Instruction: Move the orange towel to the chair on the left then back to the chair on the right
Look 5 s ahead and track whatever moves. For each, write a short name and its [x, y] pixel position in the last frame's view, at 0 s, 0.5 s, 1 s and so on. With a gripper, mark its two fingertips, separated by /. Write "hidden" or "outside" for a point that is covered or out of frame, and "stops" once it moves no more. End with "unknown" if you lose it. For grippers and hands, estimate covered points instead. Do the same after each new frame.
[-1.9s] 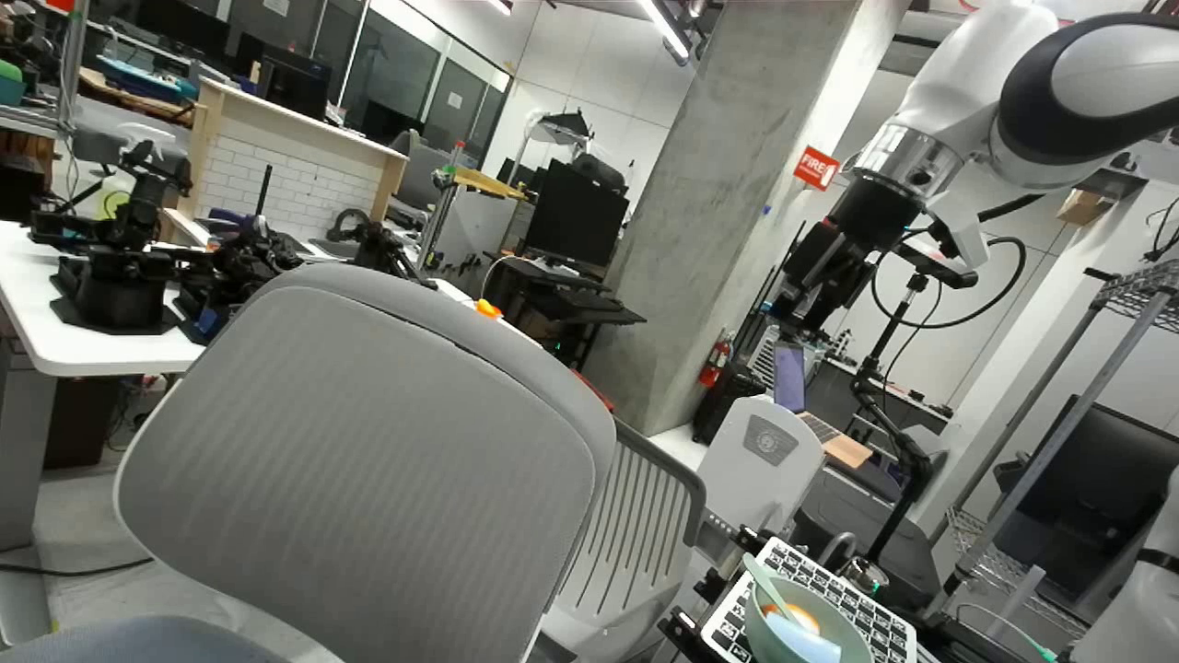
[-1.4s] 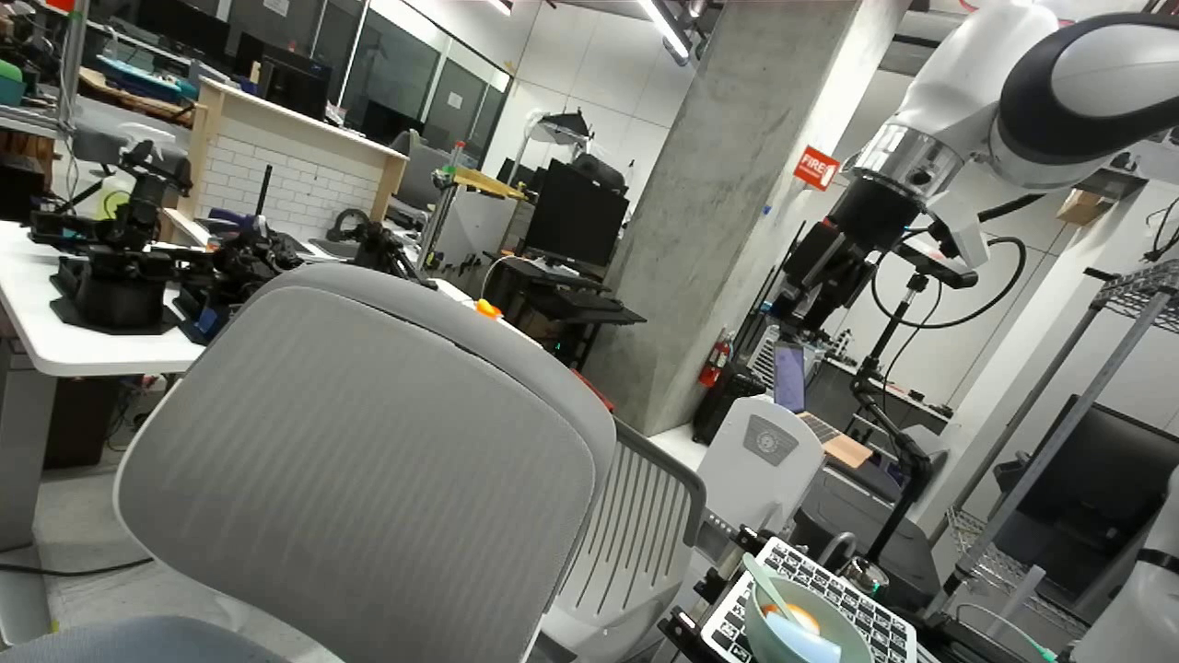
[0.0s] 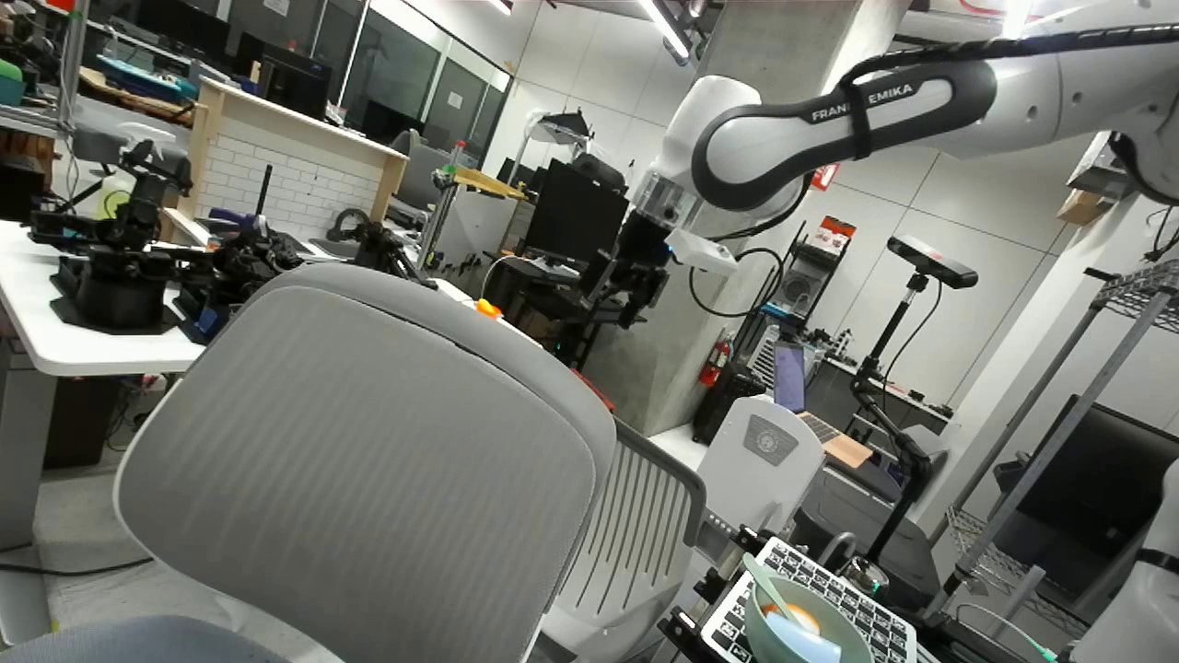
orange towel: [577, 405] [577, 405] [577, 405] [570, 398] [549, 378] [540, 284] [531, 180] [502, 181] [494, 210] [494, 252] [464, 325]
gripper: [620, 326]/[583, 324] [615, 361]/[572, 366] [602, 385]/[561, 393] [582, 388]/[565, 391] [571, 350]/[565, 351] [578, 246]/[573, 245] [582, 139]/[576, 136] [557, 130]/[551, 126] [546, 158]/[540, 155] [540, 196]/[534, 194] [546, 214]/[518, 207]

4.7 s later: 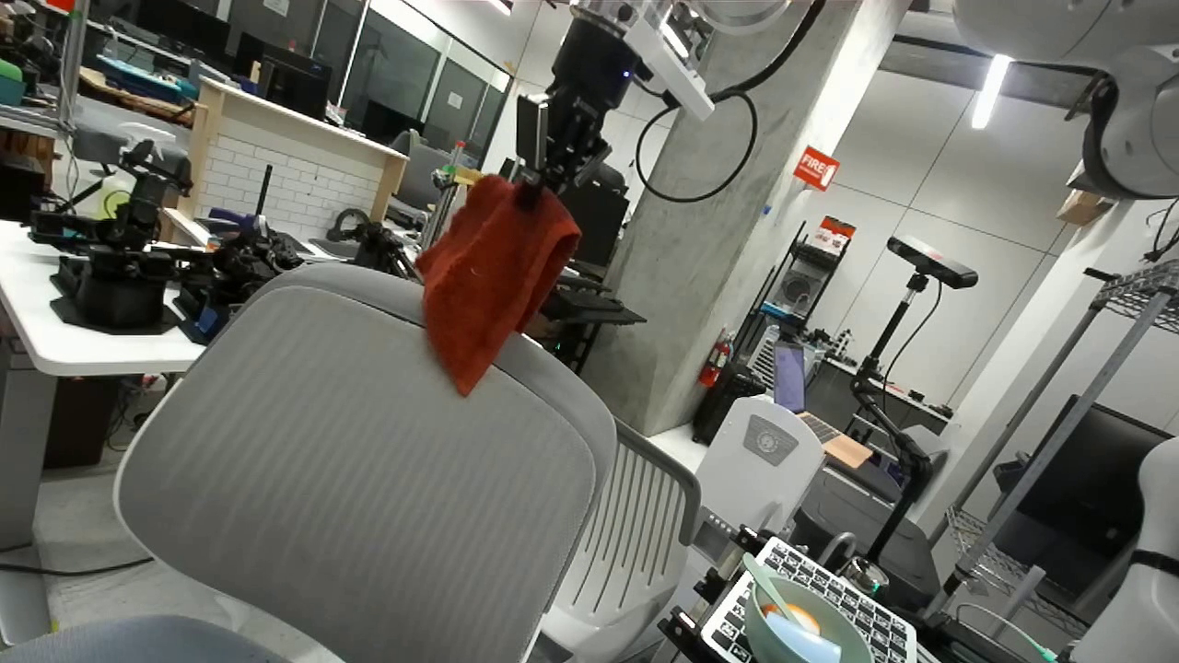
orange towel: [494, 273] [442, 365] [442, 365] [442, 365] [442, 366] [443, 360] [452, 325] [512, 239] [558, 217] [552, 253] [566, 291]
gripper: [540, 210]/[527, 206] [553, 213]/[513, 202] [562, 238]/[514, 230] [565, 286]/[519, 288] [553, 316]/[510, 323] [530, 324]/[512, 327] [517, 277]/[511, 277] [563, 176]/[559, 175] [599, 168]/[595, 166] [589, 197]/[585, 196] [600, 230]/[595, 230]

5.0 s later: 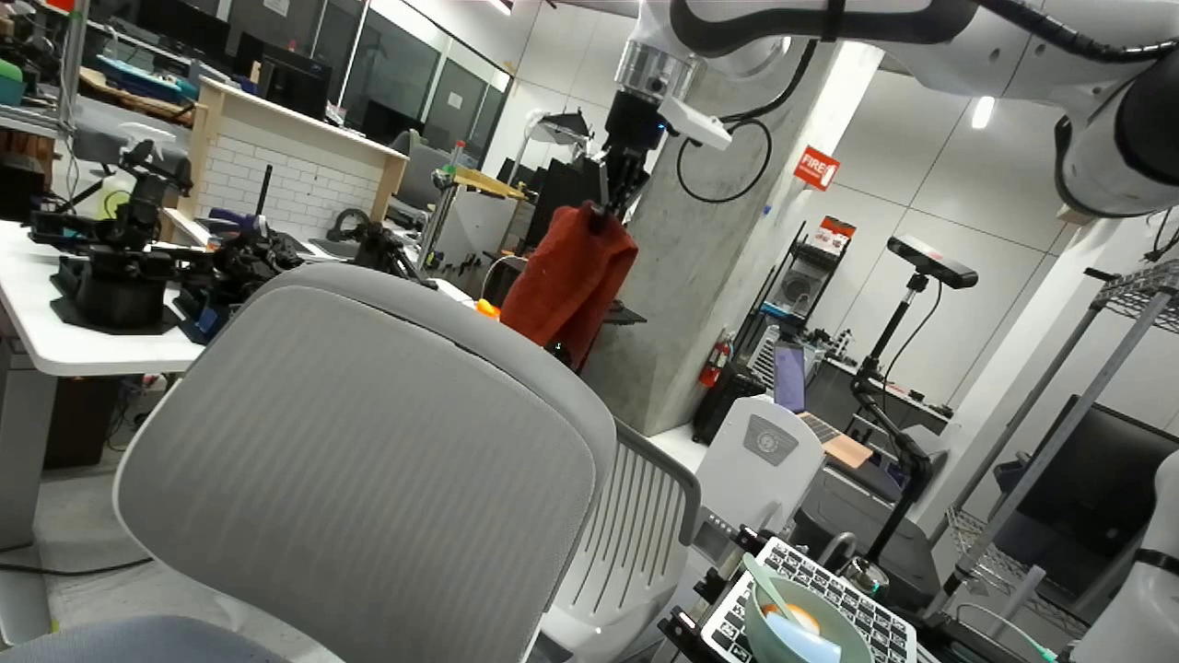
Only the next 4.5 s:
orange towel: [566, 291] [580, 318] [595, 344] [592, 355] [593, 359] [592, 369] [589, 374] [584, 374] [577, 363] hidden
gripper: [600, 230]/[595, 230] [620, 263]/[617, 264] [627, 288]/[623, 289] [623, 303]/[620, 304] [627, 314]/[623, 315] [630, 329]/[626, 331] [631, 339]/[628, 341] [617, 331]/[613, 333] [609, 318]/[604, 320] [605, 310]/[592, 316]

